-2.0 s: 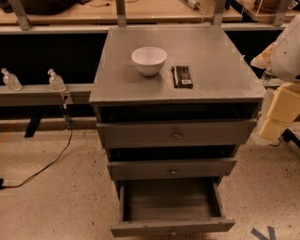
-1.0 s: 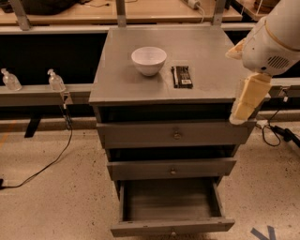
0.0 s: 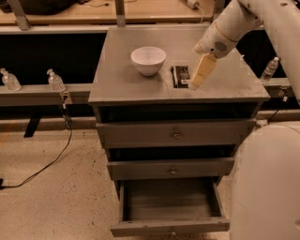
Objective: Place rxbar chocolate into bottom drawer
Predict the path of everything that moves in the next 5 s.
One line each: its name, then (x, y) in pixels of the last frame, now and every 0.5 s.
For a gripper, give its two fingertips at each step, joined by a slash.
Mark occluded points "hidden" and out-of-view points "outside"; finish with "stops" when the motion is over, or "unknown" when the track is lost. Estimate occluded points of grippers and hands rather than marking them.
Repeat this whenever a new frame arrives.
black rxbar chocolate bar: (182, 77) (182, 77) (182, 77) (182, 78) (182, 82) (184, 80) (190, 81) (198, 88) (198, 94) (198, 101) (197, 120)
robot gripper with yellow fingers: (192, 87)/(194, 50) (183, 85)/(187, 50) (179, 87)/(184, 55) (176, 90)/(181, 61) (173, 90)/(179, 69) (175, 87)/(179, 72) (183, 86)/(186, 70) (193, 92)/(193, 73) (192, 97)/(194, 78) (191, 101)/(195, 83) (190, 119)/(195, 102)

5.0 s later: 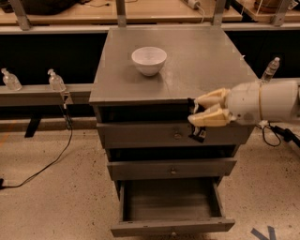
black rxbar chocolate bar: (197, 120) (192, 164) (190, 181) (190, 183) (190, 186) (190, 188) (190, 190) (193, 193) (193, 196) (192, 198) (189, 202)
robot gripper with yellow fingers: (190, 119)/(195, 102) (188, 161)/(196, 149) (187, 178)/(196, 167) (188, 180)/(196, 171) (188, 183)/(196, 175) (188, 185)/(196, 177) (188, 187)/(196, 180) (191, 189)/(198, 184) (191, 191)/(199, 187) (191, 194)/(200, 190) (187, 199)/(203, 193)

